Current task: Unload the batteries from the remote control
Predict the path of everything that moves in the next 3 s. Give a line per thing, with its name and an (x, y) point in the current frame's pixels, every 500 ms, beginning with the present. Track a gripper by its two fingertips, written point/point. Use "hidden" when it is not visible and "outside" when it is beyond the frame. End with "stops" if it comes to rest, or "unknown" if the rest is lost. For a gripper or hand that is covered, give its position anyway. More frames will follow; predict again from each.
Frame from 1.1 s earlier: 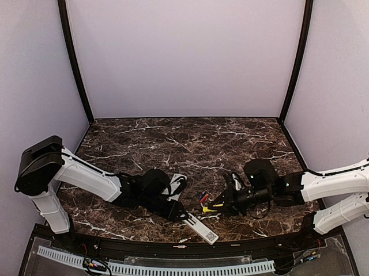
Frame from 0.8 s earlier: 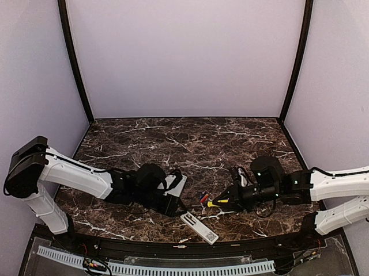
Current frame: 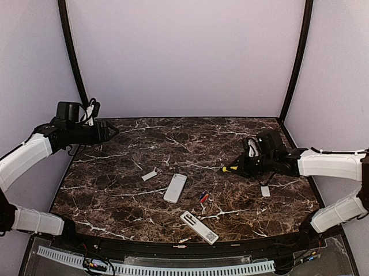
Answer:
yellow-handled screwdriver: (226, 169) (208, 167) (209, 170) (205, 186) stops
robot's left gripper: (108, 135)/(119, 132) (97, 133)/(109, 130) (97, 133)/(109, 130) (97, 133)/(109, 130) (93, 134)/(106, 130) (96, 142)/(108, 135) (65, 149)/(79, 139)
robot's right gripper: (227, 168)/(229, 169) (210, 166)/(212, 167) (210, 170)/(212, 171) (208, 169)/(217, 172) (207, 165)/(222, 169) (231, 134)/(247, 139) (280, 129)/(296, 135)

